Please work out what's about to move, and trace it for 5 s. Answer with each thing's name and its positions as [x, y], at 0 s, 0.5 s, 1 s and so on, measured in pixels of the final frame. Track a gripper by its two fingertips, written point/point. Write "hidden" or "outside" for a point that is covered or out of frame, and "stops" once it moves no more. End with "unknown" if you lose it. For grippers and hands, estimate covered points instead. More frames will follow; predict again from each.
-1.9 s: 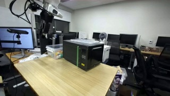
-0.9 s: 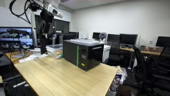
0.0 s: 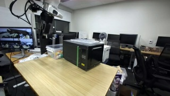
gripper: [43, 39]/[41, 36] [49, 44]/[47, 40] [56, 46]/[55, 42] [62, 47]/[60, 42] [69, 47]/[66, 44] [77, 47]/[72, 45] [78, 50]/[72, 47] [77, 52]/[73, 50] [79, 51]/[75, 50] [81, 51]/[76, 50] [79, 51]/[78, 51]

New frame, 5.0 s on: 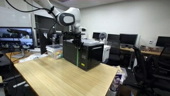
black microwave door: [72, 54] [71, 54] [66, 55] [64, 56] [61, 57] [61, 57] [61, 57] [61, 57] [61, 57] [57, 58] [51, 59]
gripper: [79, 51]/[78, 51] [78, 51]/[76, 51] [69, 53]/[68, 53] [62, 55]/[61, 54] [57, 48]/[51, 46] [60, 39]/[53, 37] [66, 43]/[61, 41] [68, 47]/[63, 44] [69, 50]/[64, 47] [65, 52]/[60, 48] [57, 52]/[53, 48]

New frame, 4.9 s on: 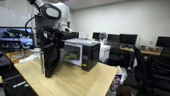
black microwave door: [52, 59] [48, 58] [45, 58] [42, 57] stops
gripper: [59, 52]/[54, 49] [53, 53]/[48, 48] [45, 55]/[41, 50] [39, 55]/[33, 50] [35, 53]/[29, 48] [40, 52]/[36, 47] [47, 55]/[44, 50] [50, 55]/[50, 50] [54, 56]/[55, 51] [56, 55]/[56, 50] [56, 56]/[57, 50]

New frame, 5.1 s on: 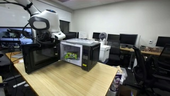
gripper: [57, 56]/[58, 50] [59, 57]/[60, 50] [65, 55]/[66, 49] [67, 56]/[68, 50] [65, 58]/[66, 51] [64, 59]/[65, 52] [66, 59]/[67, 53] [67, 59]/[68, 53] [65, 58]/[66, 51] [67, 58]/[68, 51] [68, 58]/[68, 51]

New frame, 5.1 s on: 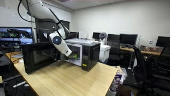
green snack bag: [71, 56] [71, 56] [71, 56] [71, 56] [71, 56] [71, 56] [71, 56] [71, 55] [70, 55] [69, 54] [68, 52]
gripper: [68, 58]/[68, 51] [68, 59]/[69, 52] [69, 58]/[70, 52] [69, 58]/[69, 52] [69, 56]/[69, 54] [69, 56]/[69, 56] [69, 56]/[69, 56] [69, 55]/[69, 55] [68, 53]/[68, 53] [66, 51]/[66, 51] [65, 49]/[65, 49]

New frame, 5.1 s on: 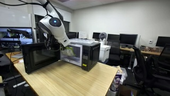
green snack bag: [68, 51] [67, 48] [66, 44] [64, 40] [64, 33] [65, 29] [71, 30] [73, 34] [75, 35] [78, 36] [79, 37]
gripper: [65, 48]/[65, 48] [64, 45]/[64, 45] [63, 41]/[63, 41] [62, 34]/[62, 34] [60, 28]/[60, 28] [62, 22]/[62, 22] [69, 26]/[69, 26] [71, 30]/[71, 30] [74, 30]/[74, 30] [75, 31]/[75, 31] [76, 34]/[76, 34]

